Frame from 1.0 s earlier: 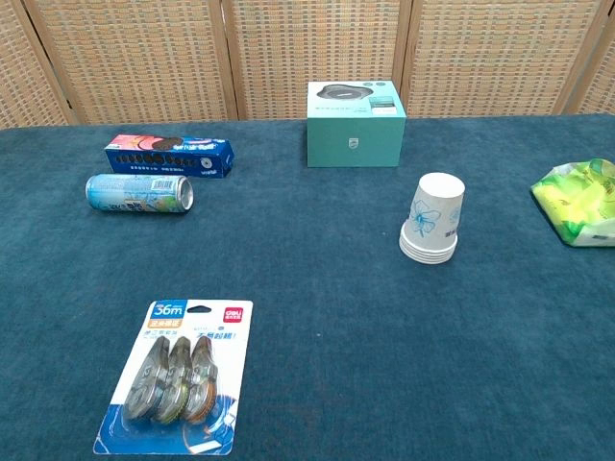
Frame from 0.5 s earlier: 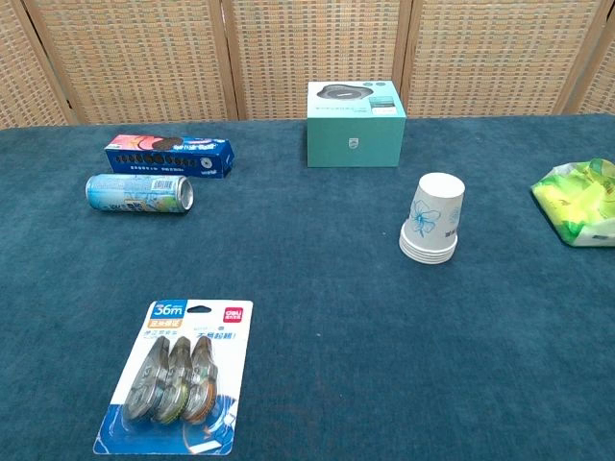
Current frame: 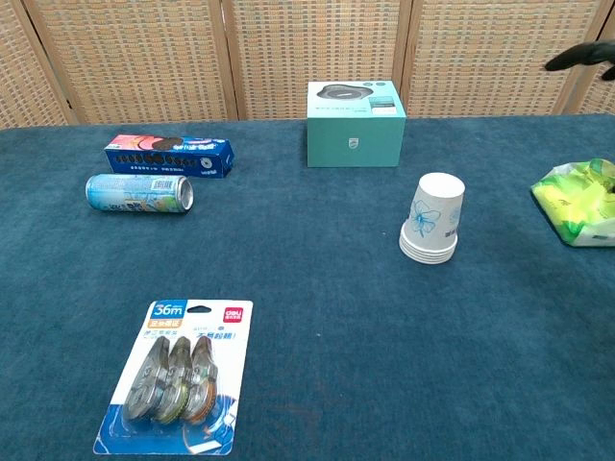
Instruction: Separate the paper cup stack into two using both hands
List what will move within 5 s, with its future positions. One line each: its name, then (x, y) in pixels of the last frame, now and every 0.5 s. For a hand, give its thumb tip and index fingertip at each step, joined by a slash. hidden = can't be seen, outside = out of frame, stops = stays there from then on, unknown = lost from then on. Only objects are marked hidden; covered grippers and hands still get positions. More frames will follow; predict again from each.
single white floral paper cup: (433, 214) (433, 214) (433, 214) (431, 216) (415, 177) (351, 140) (325, 122) (330, 130) (342, 124) (351, 118) (360, 114)
stack of white floral paper cups: (430, 222) (430, 222) (430, 222) (429, 224) (410, 184) (342, 146) (315, 127) (320, 134) (332, 127) (339, 120) (348, 115)
left robot hand: outside outside outside outside outside (77, 132)/(77, 0) (206, 147)/(247, 14) (272, 144)/(307, 54) (293, 124)/(326, 59) (298, 103)/(325, 66) (307, 93)/(323, 75)
right robot hand: (611, 190)/(546, 67) (470, 202)/(423, 128) (444, 216)/(409, 162) (440, 216)/(419, 180) (430, 170)/(416, 132) (372, 123)/(379, 93) (345, 101)/(357, 86) (349, 108)/(363, 94) (362, 103)/(376, 91) (371, 103)/(385, 90) (380, 105)/(393, 90)

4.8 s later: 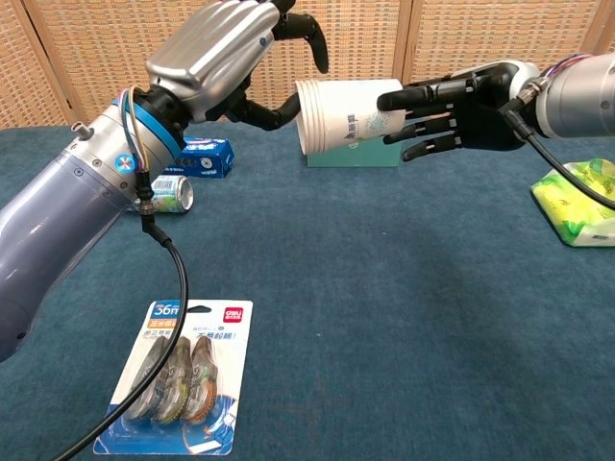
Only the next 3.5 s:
single white floral paper cup: (358, 114) (363, 113) (368, 114) (391, 106) (422, 109) (460, 143) (491, 186) (507, 201)
stack of white floral paper cups: (346, 115) (351, 114) (356, 115) (296, 118) (217, 116) (128, 148) (97, 218) (103, 241)
left robot hand: (304, 94)/(324, 72) (312, 90)/(323, 79) (316, 91)/(325, 81) (283, 80)/(291, 75) (218, 70)/(228, 69) (133, 104)/(146, 105) (110, 177)/(124, 176) (115, 197)/(133, 193)
right robot hand: (378, 103)/(391, 88) (382, 108)/(396, 91) (387, 105)/(401, 90) (413, 96)/(427, 81) (444, 100)/(457, 78) (481, 138)/(481, 106) (514, 188)/(489, 149) (535, 208)/(496, 161)

